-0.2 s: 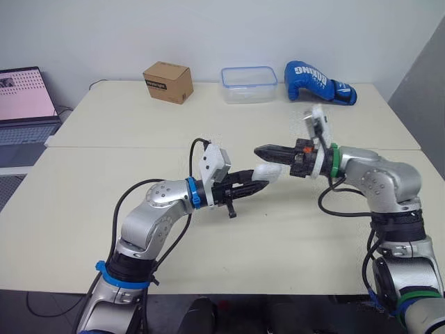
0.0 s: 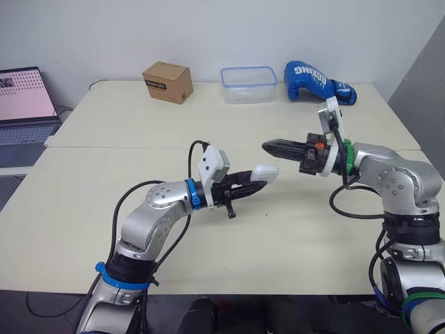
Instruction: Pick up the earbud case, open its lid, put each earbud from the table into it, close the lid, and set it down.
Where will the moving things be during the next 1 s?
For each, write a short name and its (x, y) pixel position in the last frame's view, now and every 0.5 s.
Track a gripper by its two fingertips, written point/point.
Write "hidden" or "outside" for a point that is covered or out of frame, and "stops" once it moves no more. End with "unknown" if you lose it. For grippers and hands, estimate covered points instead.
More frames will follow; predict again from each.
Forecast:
white earbud case: (264, 175) (255, 189) (241, 197)
left gripper: (267, 183)/(263, 173) (260, 194)/(254, 191) (228, 200)/(218, 198)
right gripper: (264, 143)/(261, 145) (299, 169)/(291, 184) (300, 160)/(286, 186)

